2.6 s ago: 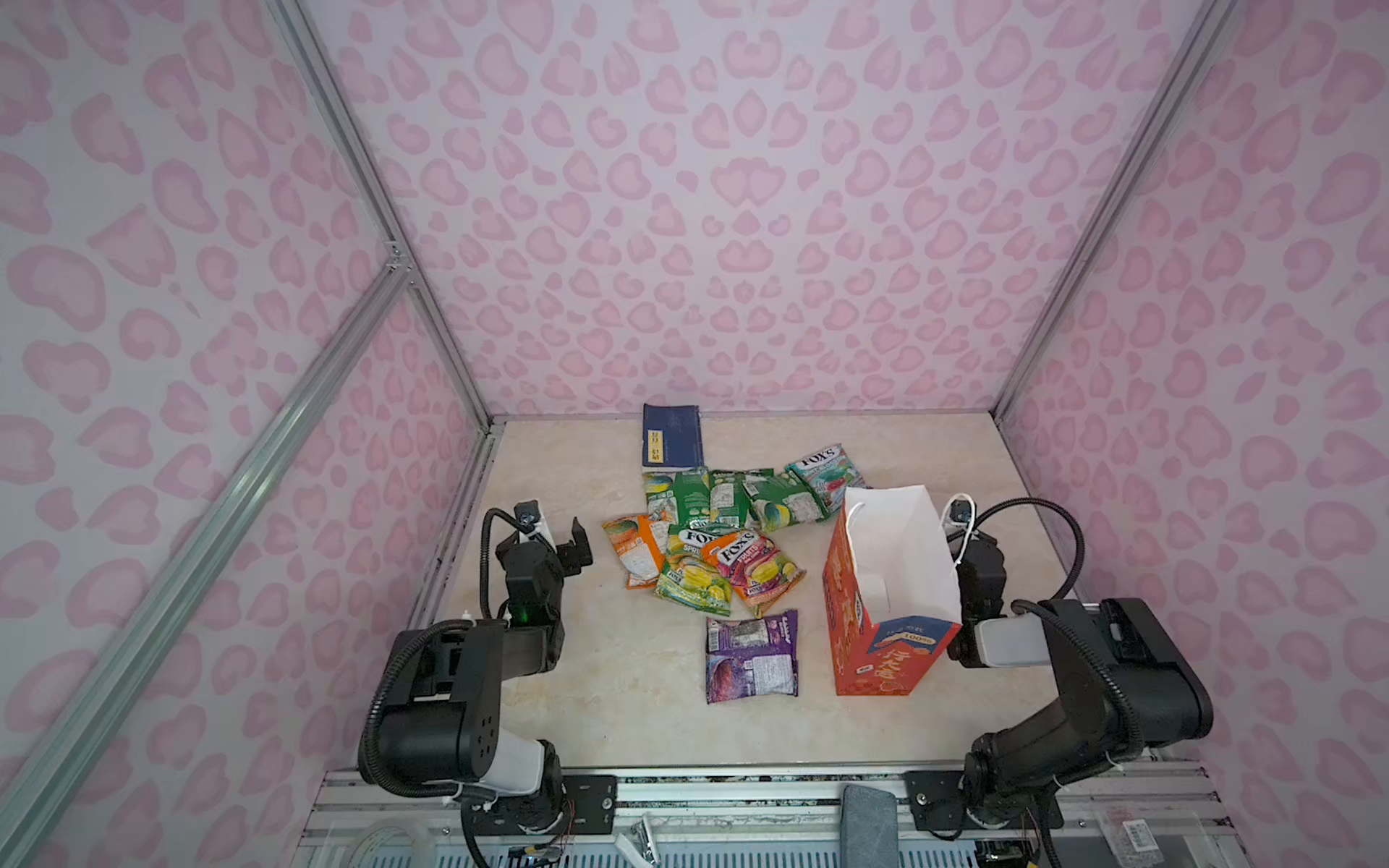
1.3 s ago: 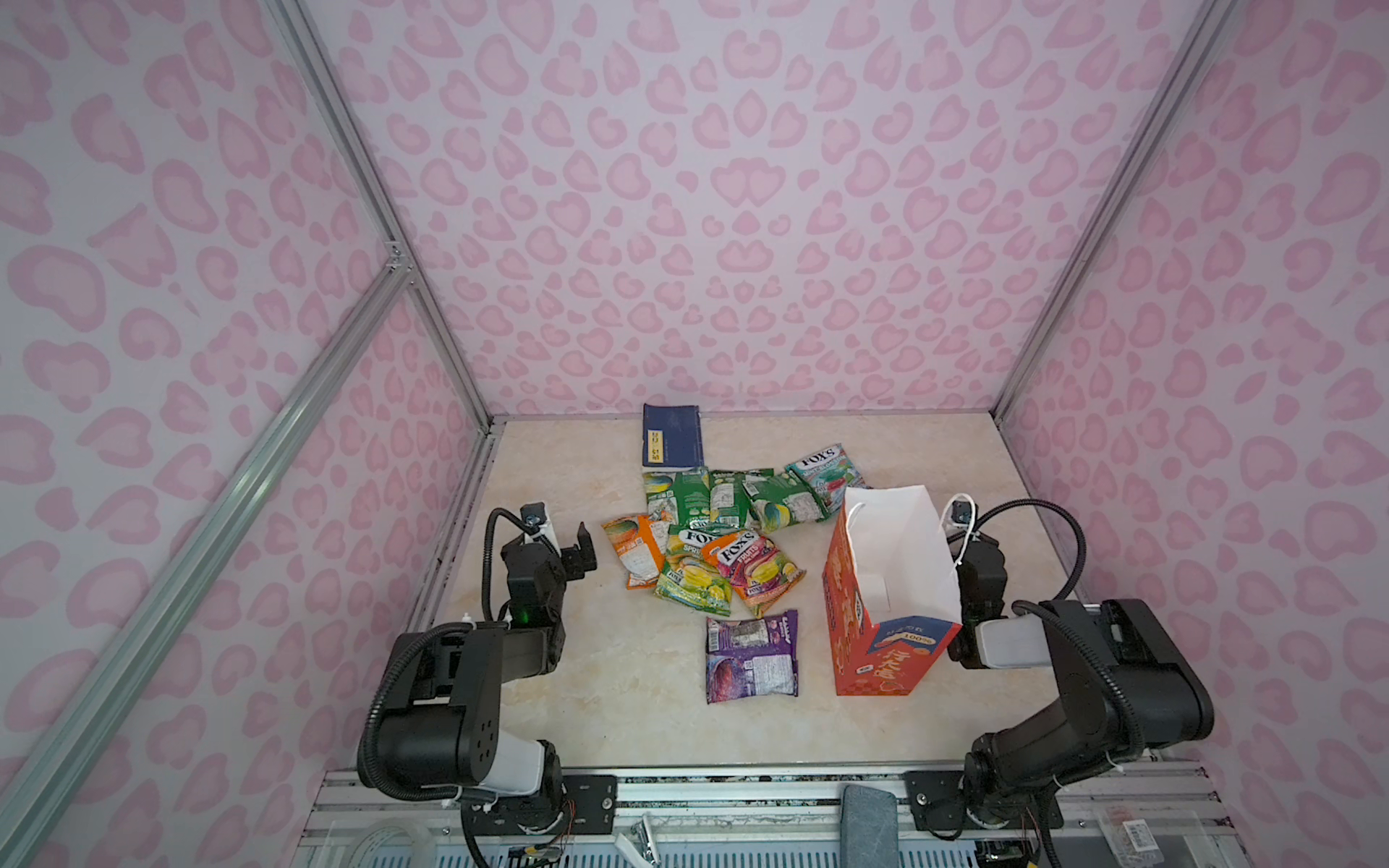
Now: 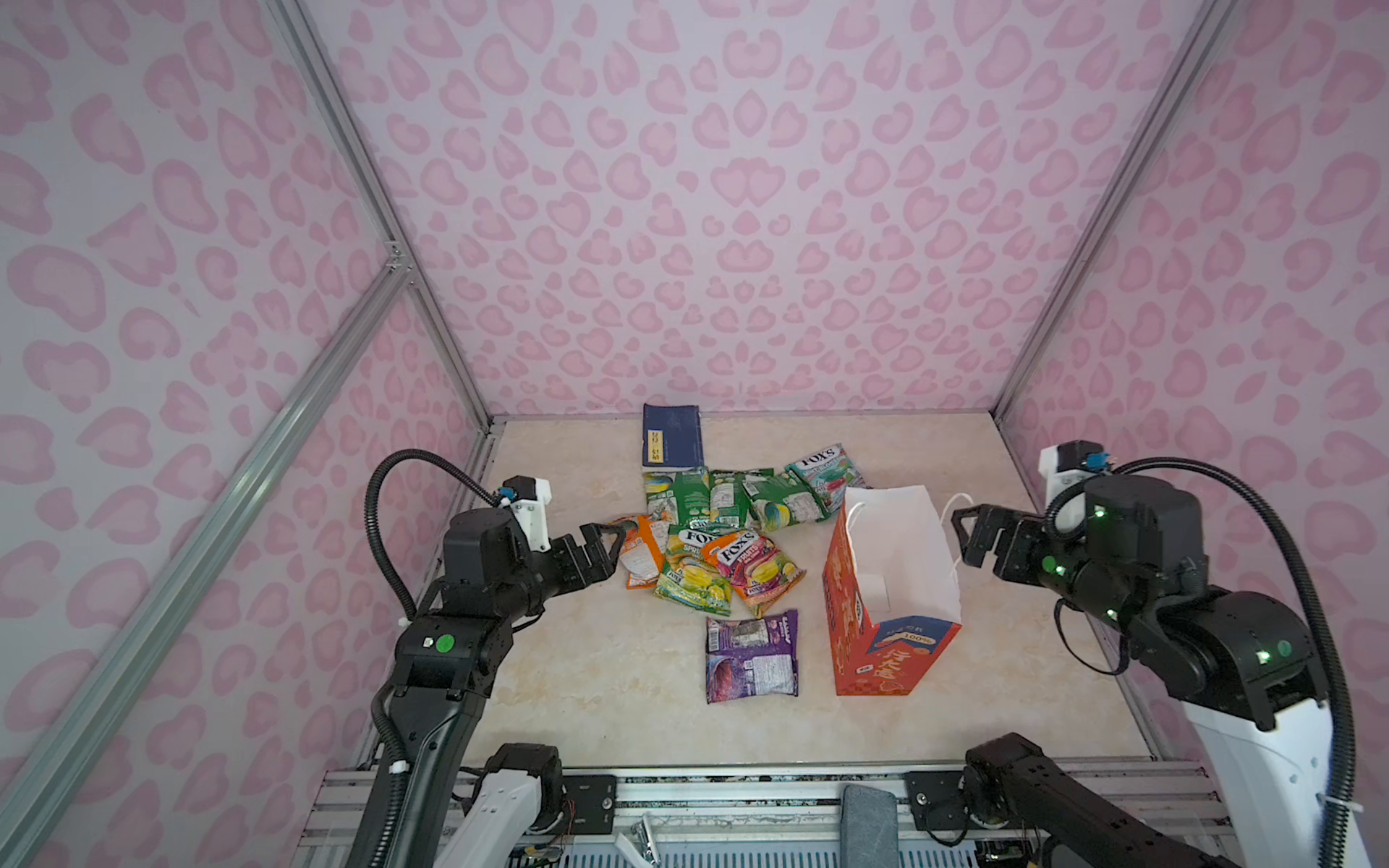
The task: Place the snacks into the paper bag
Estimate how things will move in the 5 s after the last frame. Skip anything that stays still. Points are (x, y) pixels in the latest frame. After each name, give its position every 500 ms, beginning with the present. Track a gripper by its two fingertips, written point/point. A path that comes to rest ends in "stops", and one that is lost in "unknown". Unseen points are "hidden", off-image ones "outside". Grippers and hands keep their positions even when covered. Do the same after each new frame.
red paper bag: (888, 590) (890, 589) (896, 579) (912, 554) (903, 559) (896, 562) (894, 564) (890, 566) (879, 571) stops
orange and white snack packet: (636, 549) (636, 549) (636, 549) (636, 549) (637, 549) (639, 548) (644, 545) (637, 534) (625, 523) (642, 499) (745, 461)
robot's left gripper: (575, 546)/(622, 531) (569, 548)/(619, 534) (577, 568)/(624, 552) (599, 592)/(639, 565) (604, 571)/(640, 545) (621, 555)/(652, 534) (638, 538)/(647, 532) (628, 519)/(638, 513) (604, 513)/(615, 507) (602, 500)/(613, 494) (712, 444)/(726, 443)
robot's right gripper: (958, 513)/(1029, 527) (933, 565)/(970, 566) (944, 550)/(946, 550) (964, 527)/(966, 528) (954, 536)/(956, 536) (946, 535)/(948, 536) (942, 536)/(944, 537) (937, 537)/(939, 538) (925, 544)/(927, 544) stops

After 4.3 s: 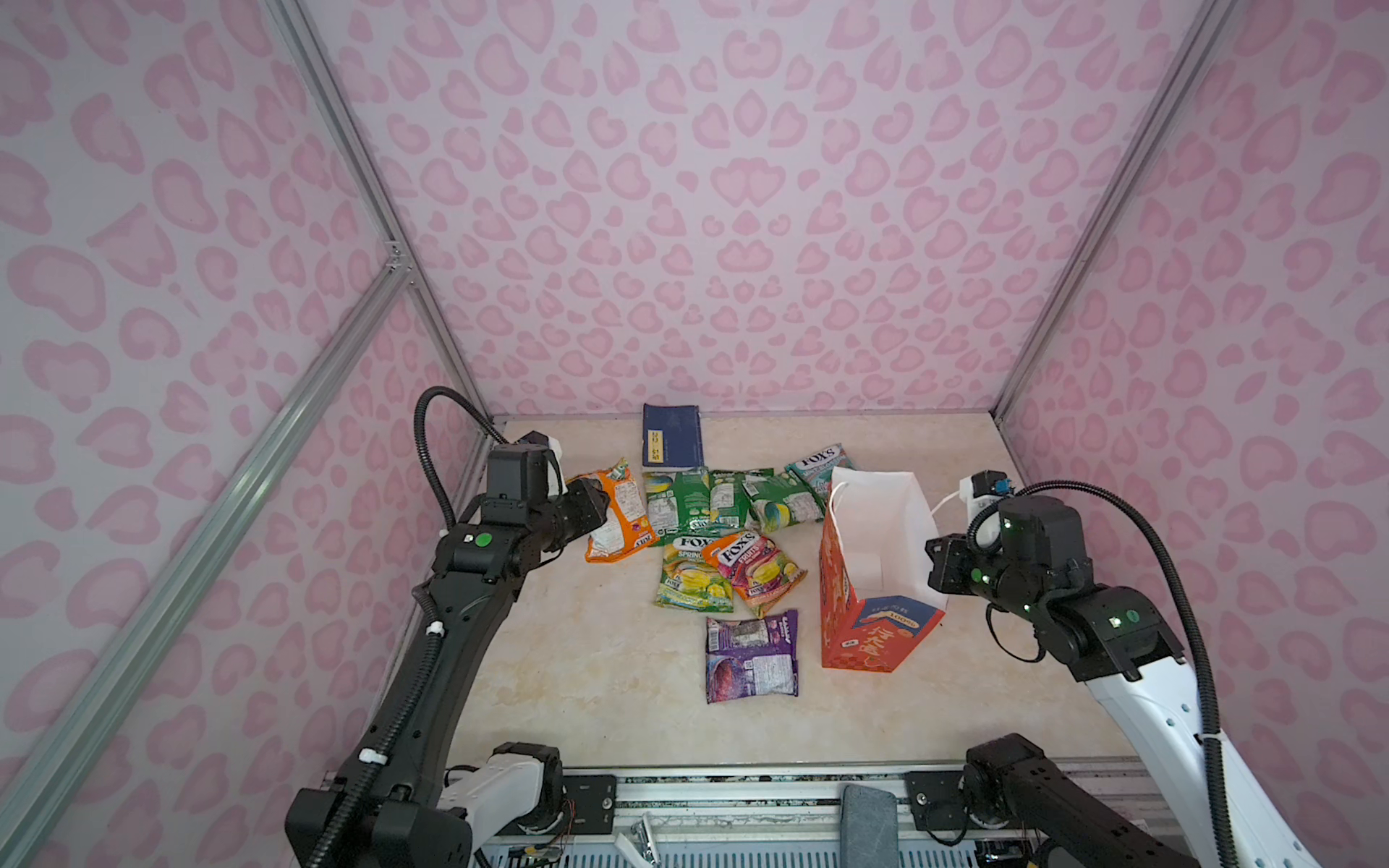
orange and white snack packet: (616, 512) (679, 480) (844, 434) (899, 462) hidden hidden hidden hidden hidden hidden hidden
robot's left gripper: (597, 504)/(608, 498) (660, 467)/(673, 464) (824, 419)/(840, 420) (887, 453)/(905, 456) (879, 493)/(896, 496) (886, 523)/(903, 527) (881, 501)/(948, 515) (785, 461)/(856, 479) (651, 487)/(713, 495) (673, 561)/(724, 562) (686, 611)/(734, 606)
robot's right gripper: (926, 546)/(928, 546) (926, 547)/(928, 547) (925, 544)/(927, 544) (928, 542)/(929, 542) (933, 541)/(934, 541) (939, 539)/(941, 539) (939, 541)/(941, 541) (940, 541)/(942, 541) (929, 537)/(952, 540) (927, 538)/(959, 541) (923, 539)/(966, 542)

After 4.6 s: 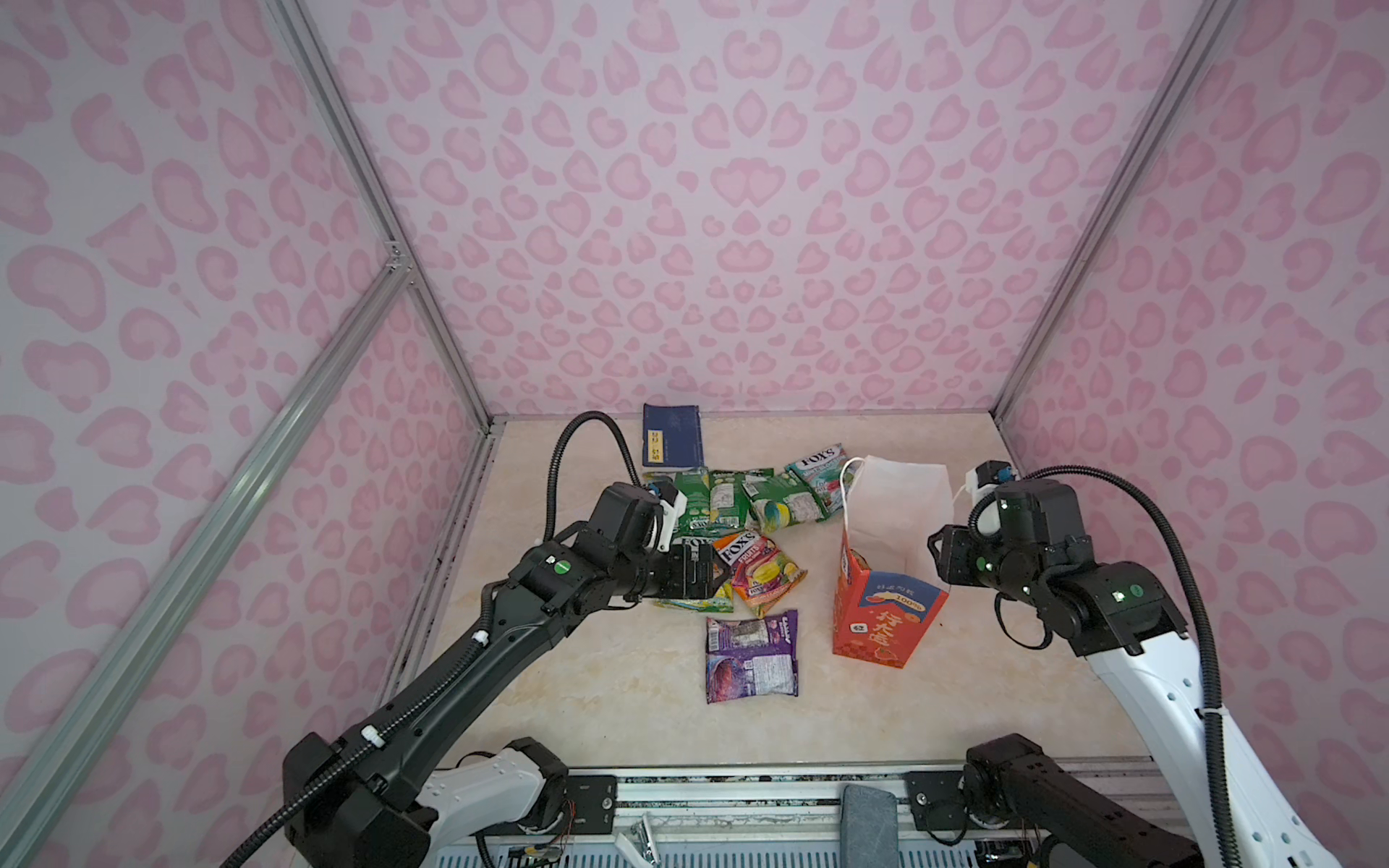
purple snack packet: (751, 655) (751, 655) (751, 655) (751, 655) (753, 654) (749, 643) (729, 601) (713, 573) (704, 550) (714, 512) (773, 451)
robot's left gripper: (679, 572)/(728, 571) (687, 625)/(737, 622) (697, 640)/(746, 644) (707, 643)/(738, 645) (720, 636)/(729, 637) (729, 614)/(733, 615) (709, 577)/(713, 577) (695, 549)/(699, 549) (688, 528)/(692, 528) (691, 496)/(695, 496) (744, 427)/(748, 426)
robot's right gripper: (929, 541)/(957, 543) (922, 538)/(965, 541) (921, 534)/(979, 539) (941, 513)/(983, 517) (948, 513)/(983, 516) (953, 517)/(987, 520) (952, 517)/(990, 521) (947, 514)/(997, 518) (970, 512)/(984, 513) (974, 511)/(976, 511) (969, 511)/(971, 511)

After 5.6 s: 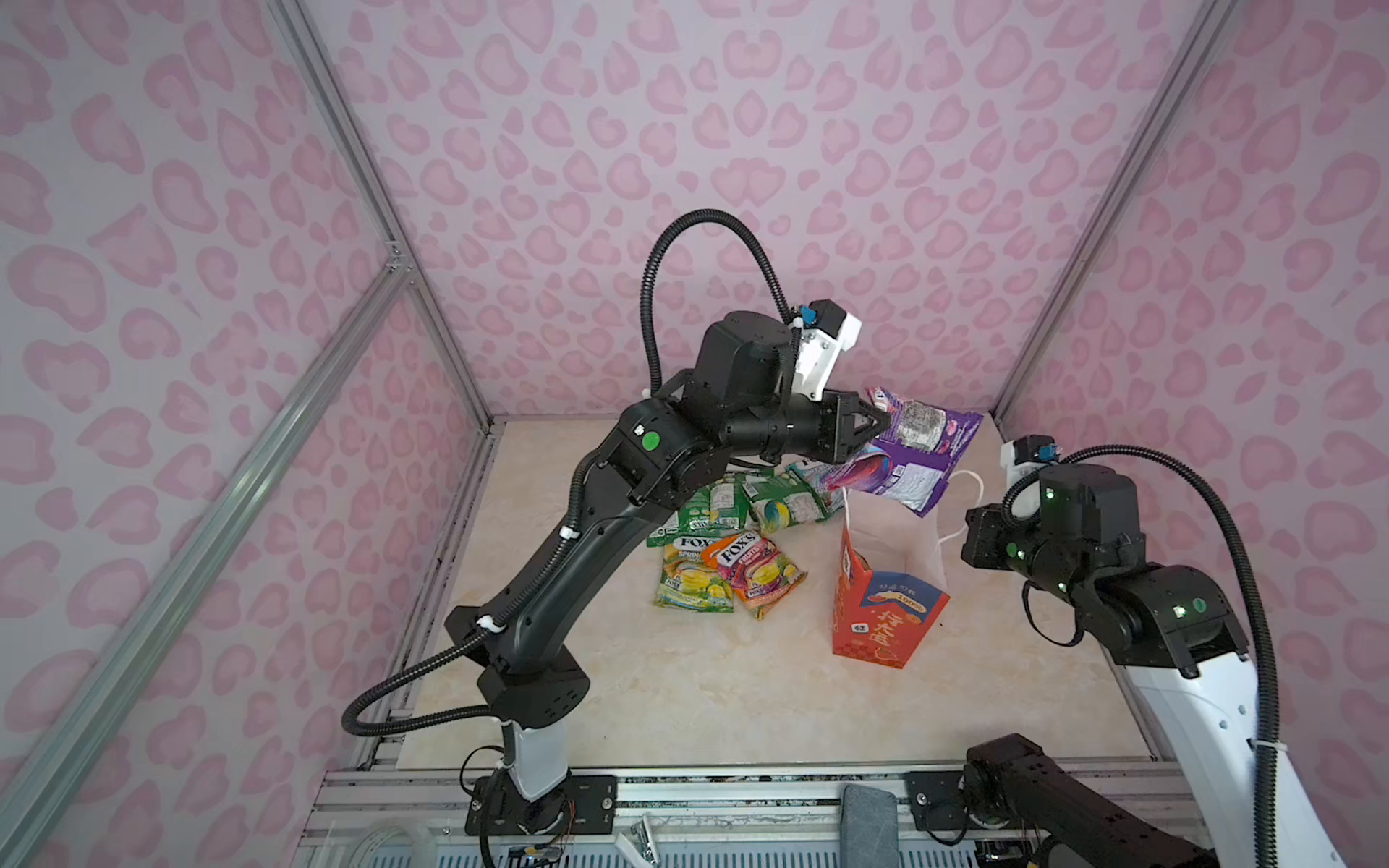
purple snack packet: (903, 451) (899, 487) (890, 514) (884, 543) (879, 567) stops
robot's left gripper: (884, 420)/(888, 421) (893, 458)/(897, 459) (884, 475)/(888, 475) (896, 492)/(901, 492) (913, 497)/(940, 501) (896, 469)/(953, 484) (788, 480)/(854, 510) (663, 526)/(727, 542) (645, 556)/(701, 554) (637, 565)/(685, 551) (637, 584)/(683, 565)
robot's right gripper: (967, 515)/(969, 515) (967, 518)/(969, 518) (967, 520)/(969, 520) (966, 523)/(968, 523) (966, 525)/(968, 525) (952, 522)/(988, 526) (931, 534)/(1000, 542) (941, 535)/(965, 539) (948, 534)/(950, 534) stops

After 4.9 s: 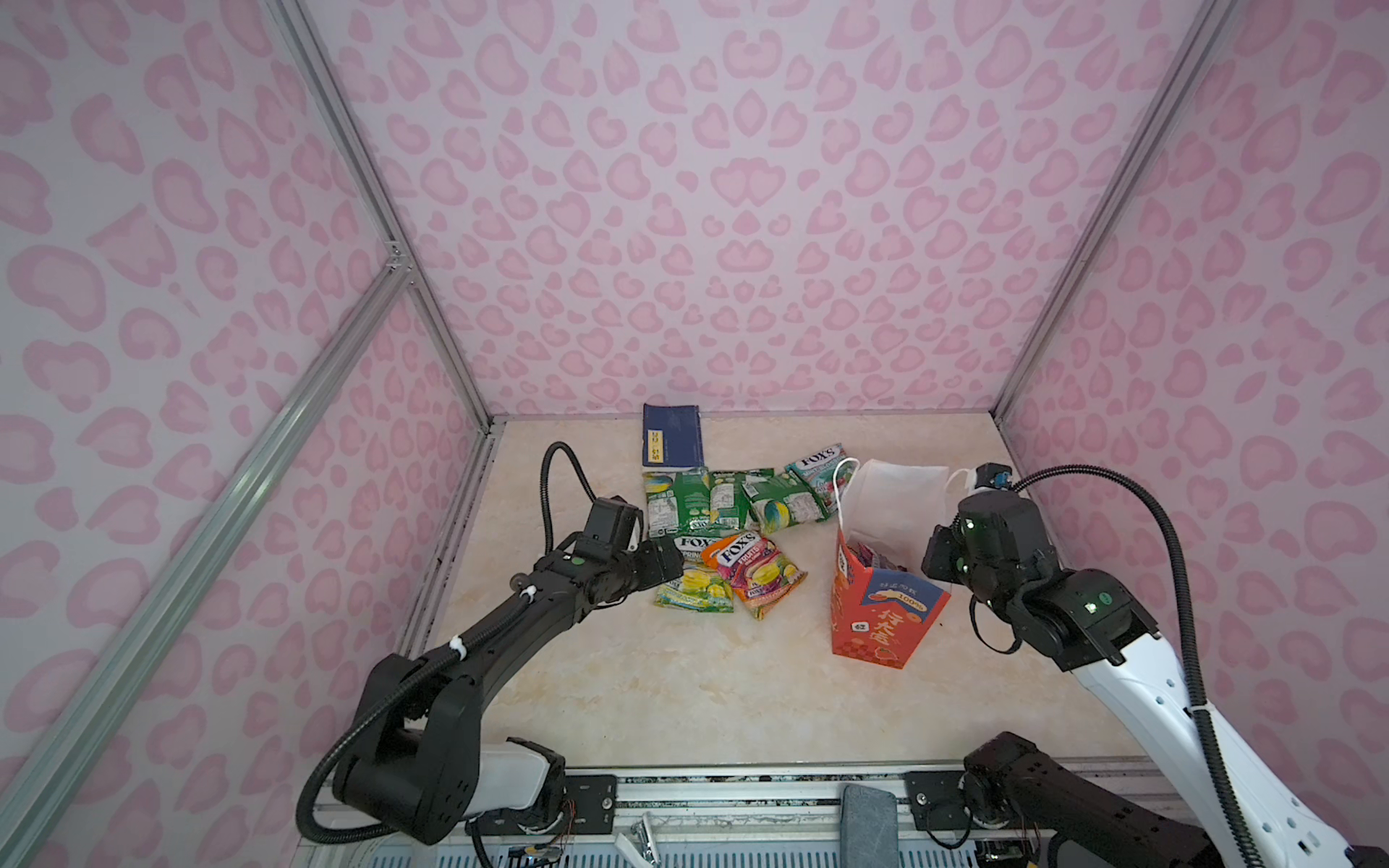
green and yellow Fox's packet: (694, 573) (694, 573) (694, 573) (694, 573) (694, 573) (694, 573) (694, 572) (693, 570) (694, 566) (688, 555) (680, 540)
robot's left gripper: (636, 576)/(681, 558) (655, 588)/(699, 574) (669, 586)/(697, 579) (677, 577)/(685, 575) (659, 556)/(663, 555) (651, 554)/(655, 553) (649, 581)/(698, 574) (664, 588)/(701, 584) (680, 584)/(696, 582) (679, 568)/(685, 567) (667, 555)/(673, 554)

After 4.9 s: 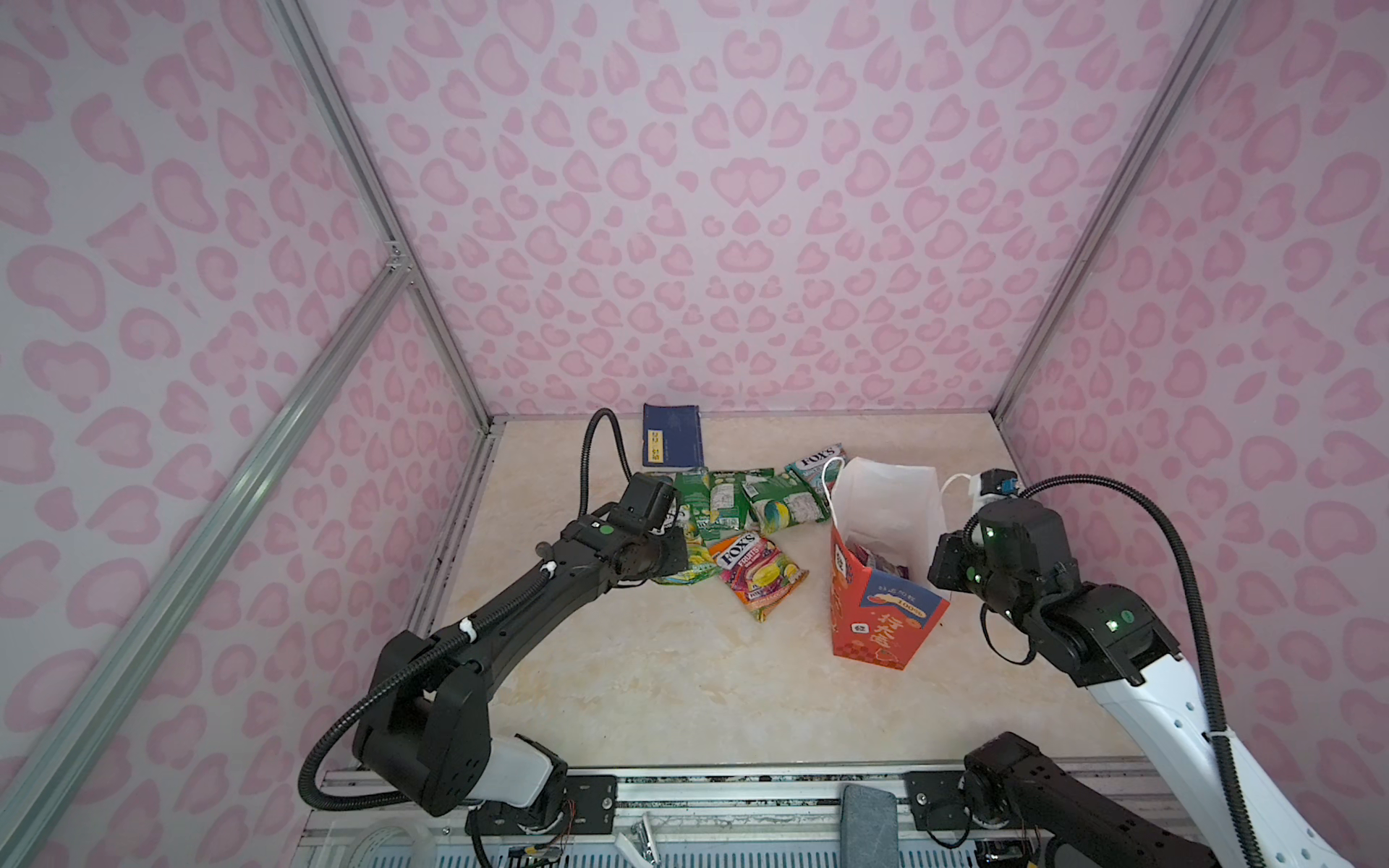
green and yellow Fox's packet: (681, 542) (676, 532) (671, 521) (669, 499) (705, 458) (837, 434) (893, 454) (893, 496) (895, 523) (896, 533) (896, 551)
robot's left gripper: (669, 557)/(675, 555) (661, 547)/(668, 546) (654, 535)/(661, 533) (655, 518)/(662, 517) (696, 475)/(702, 475) (822, 439)/(829, 440) (893, 466)/(901, 467) (880, 511)/(888, 513) (889, 531)/(896, 533) (889, 541)/(897, 543) (886, 535)/(917, 545)

